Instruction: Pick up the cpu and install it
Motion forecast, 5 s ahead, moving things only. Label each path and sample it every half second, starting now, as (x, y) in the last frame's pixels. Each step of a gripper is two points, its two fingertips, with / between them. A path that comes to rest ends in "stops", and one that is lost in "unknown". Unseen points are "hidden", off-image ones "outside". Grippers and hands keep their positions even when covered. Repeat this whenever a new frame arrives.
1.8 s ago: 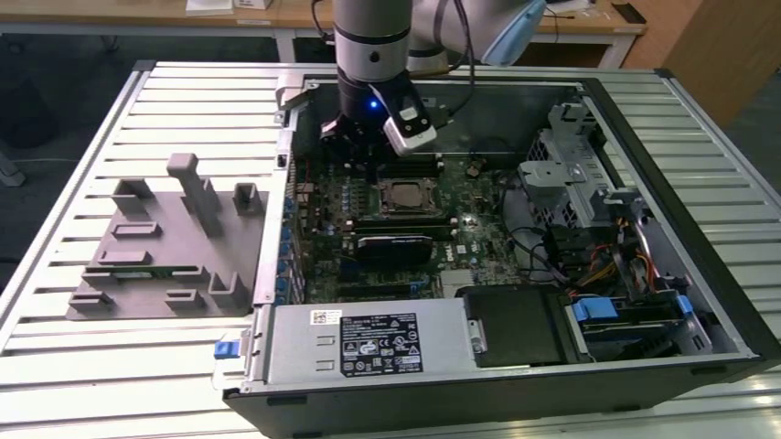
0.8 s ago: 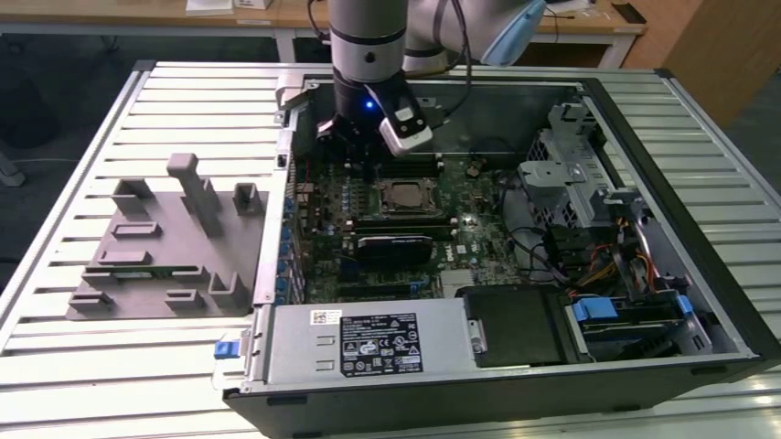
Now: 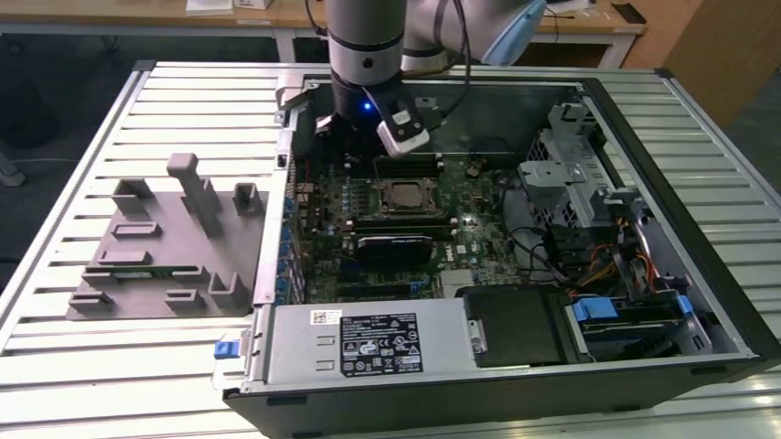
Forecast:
metal CPU socket locking lever: (377, 169) (377, 169) (377, 169) (377, 169) (379, 167) (394, 170) stops
gripper: (366, 174)/(365, 174) (364, 168)/(363, 168) (363, 163)/(363, 163) (365, 163)/(364, 163) (375, 163)/(374, 163) (389, 163)/(388, 163) (396, 163)/(396, 163) (396, 163)/(396, 163) (397, 166)/(397, 166) (401, 167)/(400, 167) (405, 168)/(405, 168)

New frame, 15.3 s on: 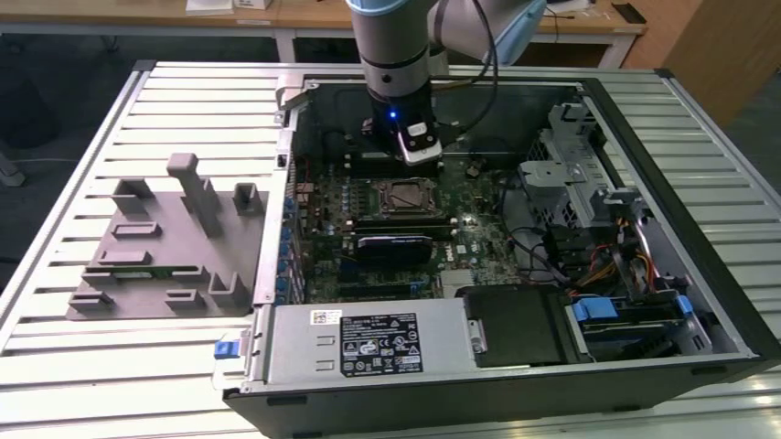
gripper: (409, 172)/(409, 172) (410, 173)/(409, 173) (411, 176)/(410, 176) (413, 182)/(413, 182) (415, 185)/(414, 185) (417, 189)/(417, 189) stops

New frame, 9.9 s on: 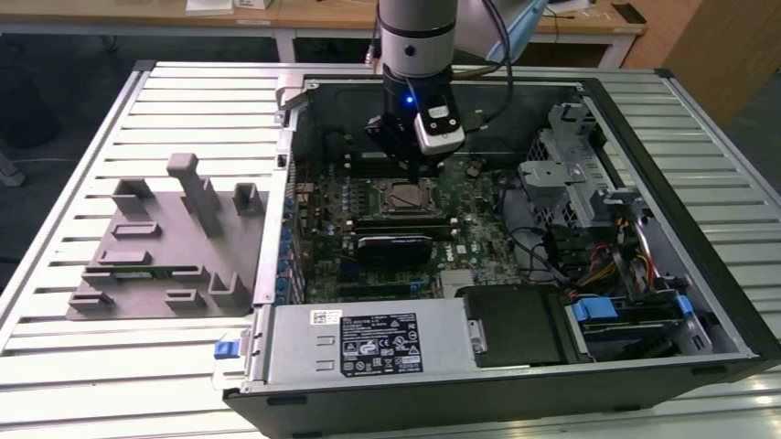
gripper: (413, 185)/(413, 185) (414, 187)/(413, 187) (414, 190)/(414, 190) (415, 195)/(414, 195) (415, 199)/(415, 198) (416, 202)/(415, 202) (416, 205)/(415, 205) (415, 206)/(415, 206) (410, 207)/(410, 207) (405, 207)/(404, 207) (401, 210)/(400, 210)

